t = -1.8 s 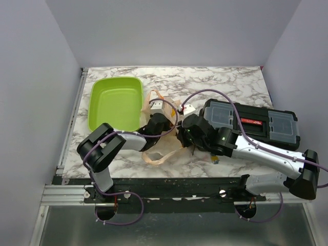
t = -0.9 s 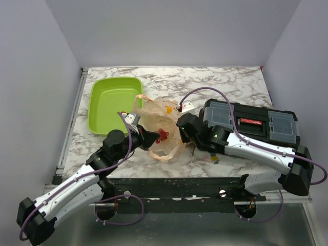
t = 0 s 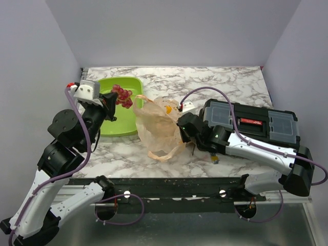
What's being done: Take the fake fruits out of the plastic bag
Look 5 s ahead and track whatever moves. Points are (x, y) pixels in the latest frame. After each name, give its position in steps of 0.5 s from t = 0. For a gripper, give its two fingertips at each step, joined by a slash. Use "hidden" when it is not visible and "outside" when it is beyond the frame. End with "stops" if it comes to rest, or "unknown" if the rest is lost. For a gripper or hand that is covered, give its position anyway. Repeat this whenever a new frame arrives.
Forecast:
translucent orange plastic bag: (160, 128) (160, 128) (160, 128) (160, 128) (160, 129) (162, 134) (164, 137) (165, 138) (162, 135) (161, 137) (163, 141)
red grape bunch: (122, 96) (110, 85) (104, 86) (109, 93) (113, 95) stops
yellow mango: hidden hidden hidden hidden hidden (173, 121) (172, 122) (172, 122) (167, 125) (163, 130) (162, 132)
robot's left gripper: (116, 92)/(116, 92) (99, 74)/(99, 74) (101, 78)/(101, 78) (104, 82)/(106, 81) (104, 92)/(112, 84) (130, 125)/(140, 120) (132, 142)/(141, 139) (139, 146)/(147, 147) (151, 148)/(156, 154) (148, 145)/(155, 149) (156, 150)/(164, 154)
robot's right gripper: (181, 130)/(181, 130) (181, 129)/(181, 129) (180, 129)/(180, 129) (179, 130)/(179, 130) (179, 130)/(179, 130) (181, 128)/(181, 128) (183, 127)/(183, 127) (184, 128)/(184, 128) (175, 118)/(175, 118) (164, 120)/(164, 120) (171, 136)/(179, 132)

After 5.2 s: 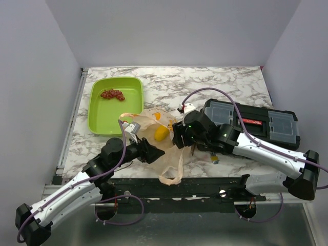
translucent orange plastic bag: (164, 142) (167, 143) (164, 141) (164, 136) (165, 131) (165, 132) (164, 134) (165, 134) (163, 134) (162, 135) (164, 137)
yellow mango: (162, 133) (163, 133) (166, 130) (168, 128) (172, 127) (171, 130) (166, 131) (160, 130) (142, 116) (117, 101) (112, 99)
robot's left gripper: (157, 148)/(165, 152) (160, 138)/(170, 145) (158, 133)/(170, 139) (156, 128)/(170, 133) (164, 126)/(175, 130) (166, 130)/(172, 132) (157, 137)/(163, 139) (151, 139)/(157, 141) (134, 124)/(141, 127) (106, 112)/(116, 112) (103, 109)/(111, 106)
robot's right gripper: (173, 140)/(184, 135) (180, 139)/(180, 139) (180, 138)/(180, 138) (180, 138)/(180, 138) (180, 139)/(180, 139) (181, 140)/(181, 140) (183, 137)/(183, 137) (187, 129)/(187, 129) (182, 126)/(182, 126) stops

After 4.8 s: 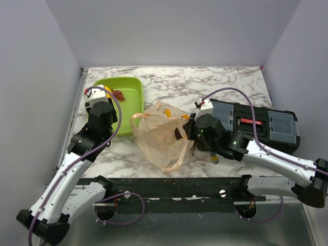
translucent orange plastic bag: (163, 135) (166, 139) (166, 139) (166, 139) (165, 139) (161, 134) (162, 133) (164, 134) (161, 141) (163, 145) (168, 140)
yellow mango: (106, 96) (120, 105) (131, 116) (132, 119) stops
dark maroon fruit: (179, 134) (179, 134) (179, 134) (179, 134) (179, 134) (177, 132) (177, 132) (177, 133) (169, 141) (167, 148) (170, 148)
robot's left gripper: (100, 110)/(110, 108) (117, 112)/(123, 108) (129, 123)/(133, 118) (127, 126)/(134, 115) (120, 115)/(130, 107) (124, 120)/(136, 120) (146, 117)/(154, 126) (159, 129)/(169, 135) (154, 134)/(163, 137) (155, 141)/(164, 145) (158, 136)/(172, 140)
robot's right gripper: (184, 126)/(184, 126) (186, 126)/(186, 126) (187, 126)/(187, 126) (187, 126)/(187, 126) (186, 126)/(186, 126) (176, 117)/(176, 117) (176, 117)/(176, 117) (177, 119)/(177, 119) (161, 126)/(161, 126) (171, 145)/(171, 145) (174, 143)/(174, 143)

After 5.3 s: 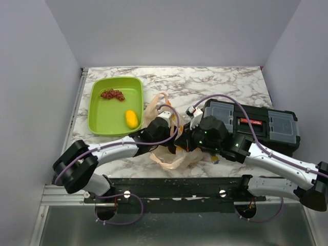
translucent orange plastic bag: (170, 137) (170, 136) (169, 135) (170, 132) (167, 131) (165, 129) (161, 119) (160, 104) (165, 97) (167, 97) (165, 101)
dark maroon fruit: (171, 147) (169, 147) (168, 147) (160, 142) (151, 136) (139, 129) (118, 129) (120, 136) (120, 137) (119, 133) (114, 124)
robot's left gripper: (166, 136)/(180, 140) (170, 140)/(179, 143) (167, 137)/(177, 140) (158, 126)/(167, 130) (149, 123)/(159, 127) (129, 113)/(141, 114) (106, 115)/(120, 114) (107, 123)/(120, 122) (109, 125)/(121, 124) (109, 124)/(122, 123) (105, 110)/(117, 106)
robot's right gripper: (174, 142)/(174, 142) (176, 141)/(176, 141) (177, 140)/(177, 140) (179, 136)/(179, 136) (177, 137)/(177, 137) (176, 138)/(176, 138) (169, 118)/(169, 118) (176, 94)/(176, 94) (184, 88)/(185, 88) (177, 91)/(193, 89) (181, 92)/(199, 90)

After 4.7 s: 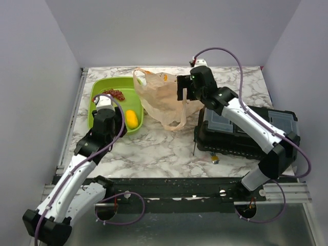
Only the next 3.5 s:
translucent orange plastic bag: (166, 99) (165, 101) (164, 104) (165, 108) stops
dark maroon fruit: (118, 129) (112, 122) (109, 121) (109, 126) stops
robot's left gripper: (109, 119)/(121, 117) (100, 109)/(109, 102) (99, 121)/(106, 113) (99, 126)/(106, 118) (94, 123)/(106, 111) (115, 98)/(131, 92) (108, 83)/(127, 93) (90, 87)/(114, 99)
robot's right gripper: (178, 93)/(196, 91) (184, 97)/(202, 95) (190, 101)/(208, 98) (192, 103)/(210, 101) (193, 104)/(211, 102) (200, 101)/(219, 99) (231, 94)/(252, 96) (249, 94)/(269, 99)

